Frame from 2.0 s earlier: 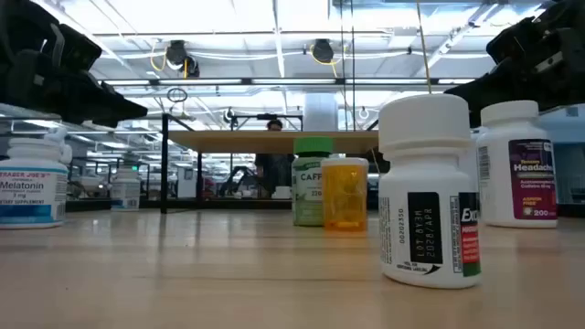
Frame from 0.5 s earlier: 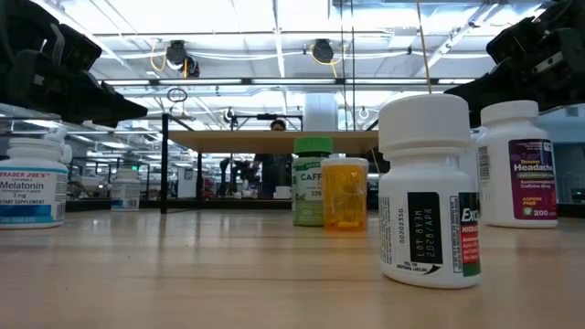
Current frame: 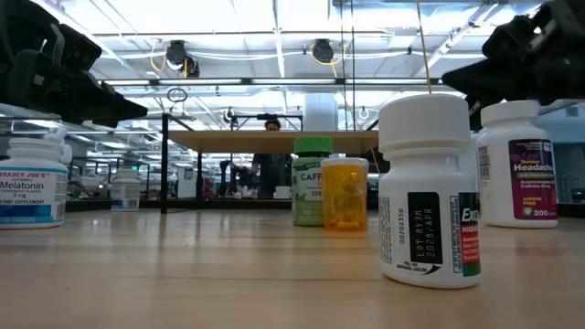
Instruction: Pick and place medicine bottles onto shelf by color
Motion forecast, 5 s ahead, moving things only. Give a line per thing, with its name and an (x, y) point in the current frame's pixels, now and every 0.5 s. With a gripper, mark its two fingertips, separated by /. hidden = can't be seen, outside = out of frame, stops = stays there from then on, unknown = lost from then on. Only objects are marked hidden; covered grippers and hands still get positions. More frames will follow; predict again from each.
white headache medicine bottle with purple label: (516, 164) (516, 164) (516, 164) (516, 164) (516, 164) (516, 164) (473, 129) (429, 93) (376, 67) (343, 88) (350, 109)
robot's left gripper: (146, 113)/(143, 112) (160, 100)/(159, 102) (153, 38)/(151, 35) (145, 9)/(142, 3) (180, 37)/(180, 32) (210, 52)/(215, 33) (223, 66)/(230, 48) (226, 62)/(234, 43) (227, 49)/(234, 31) (224, 51)/(233, 32) (224, 53)/(233, 33)
robot's right gripper: (445, 93)/(445, 93) (430, 96)/(430, 96) (428, 8)/(428, 8) outside (386, 16)/(387, 48) (526, 52)/(471, 80) (560, 103)/(487, 126) (524, 99)/(482, 113) (366, 34)/(356, 43) (345, 77)/(344, 81) (346, 93)/(346, 96)

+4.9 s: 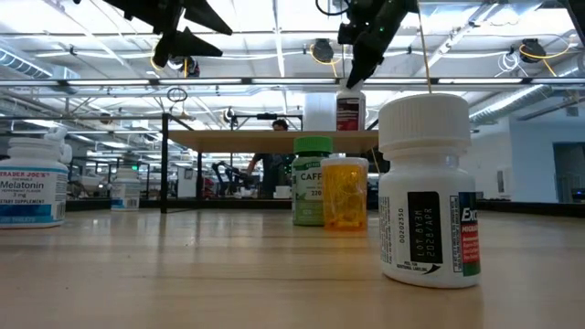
green caffeine bottle: (313, 181) (313, 181) (313, 181) (313, 181) (313, 175) (313, 144) (313, 114) (330, 95) (346, 109) (352, 114) (352, 114)
robot's left gripper: (224, 54)/(233, 34) (224, 53)/(233, 33) (225, 52)/(233, 33) (225, 51)/(233, 33) (226, 51)/(233, 31) (222, 59)/(229, 40) (220, 61)/(227, 48) (216, 70)/(226, 59) (215, 72)/(226, 60) (203, 88)/(213, 78) (230, 52)/(237, 36)
robot's right gripper: (347, 88)/(348, 92) (345, 91)/(347, 96) (342, 42)/(347, 52) (321, 53)/(319, 78) (312, 115)/(302, 137) (310, 143)/(305, 156) (298, 89)/(301, 106) (327, 78)/(334, 86) (339, 93)/(348, 99) (339, 64)/(352, 75) outside

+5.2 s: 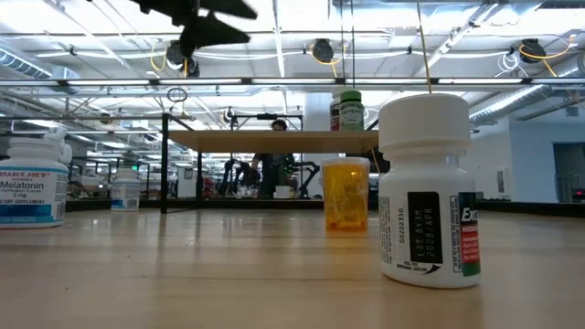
white bottle with blue label: hidden hidden hidden hidden hidden hidden hidden hidden (498, 92) (448, 98) (398, 104)
robot's left gripper: (255, 35)/(261, 12) (281, 57)/(293, 20) (287, 66)/(299, 31) (290, 71)/(302, 39) (290, 72)/(302, 38) (290, 72)/(302, 39) (293, 65)/(306, 31) (302, 41)/(317, 10) outside (311, 24)/outside (307, 34)/(321, 14)
robot's right gripper: outside outside outside outside outside outside outside outside (443, 60)/(431, 75) (351, 82)/(349, 87) (347, 97)/(346, 98)

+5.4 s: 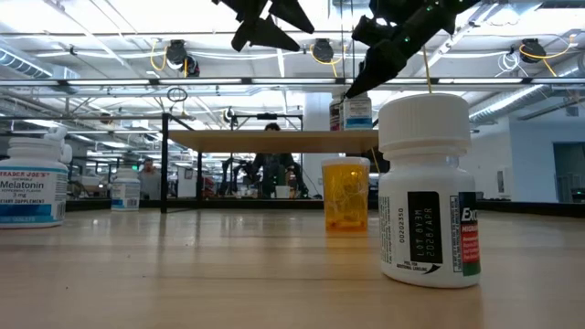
robot's left gripper: (300, 48)/(313, 32) (291, 53)/(303, 39) (186, 76)/(198, 75) (140, 104)/(159, 104) (144, 117)/(159, 117) (138, 126)/(141, 127) (120, 159)/(118, 161) (128, 168)/(124, 172) (133, 171)/(128, 173) (121, 180)/(118, 181) (115, 183)/(113, 184)
robot's right gripper: (347, 96)/(346, 98) (342, 84)/(342, 85) (344, 56)/(346, 64) (336, 47)/(340, 59) (338, 16)/(341, 36) outside/(350, 1) stops

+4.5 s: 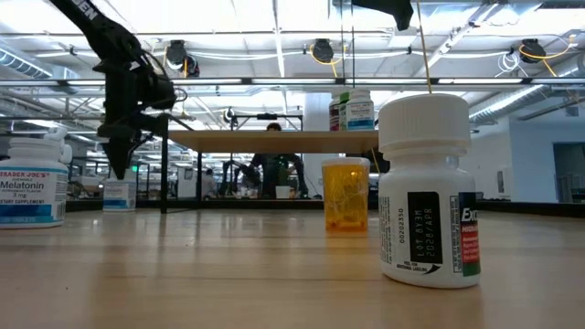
white bottle with blue label: (120, 189) (117, 184) (121, 158) (154, 90) (196, 75) (253, 78) (283, 103) (286, 113) stops
robot's left gripper: (121, 180)/(118, 181) (115, 183)/(113, 184) (118, 154)/(117, 156) (151, 79)/(154, 79) (191, 74)/(194, 71) (251, 75)/(254, 72) (277, 100)/(280, 97) (284, 111)/(288, 107) (284, 112)/(289, 108) (282, 90)/(292, 85) (277, 48)/(286, 40)
robot's right gripper: outside/(350, 2) outside/(350, 0) outside outside outside outside outside outside outside outside outside

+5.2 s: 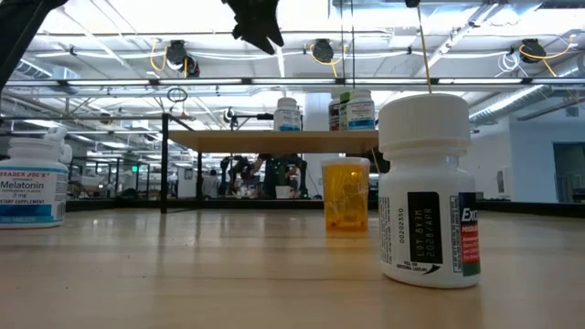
white bottle with blue label: (287, 117) (287, 117) (288, 117) (289, 117) (289, 117) (290, 116) (295, 114) (301, 117) (307, 119) (312, 122) (312, 122)
robot's left gripper: (276, 53)/(284, 45) (271, 44)/(280, 34) (281, 86)/(289, 79) (280, 97)/(290, 93) (285, 110)/(298, 103) (294, 111)/(300, 106) (305, 108)/(310, 104) (313, 117)/(318, 114) (309, 125)/(316, 121) (289, 92)/(301, 87) (258, 51)/(271, 37)
robot's right gripper: outside outside outside outside outside outside outside outside outside outside/(348, 4) (354, 70)/(333, 91)

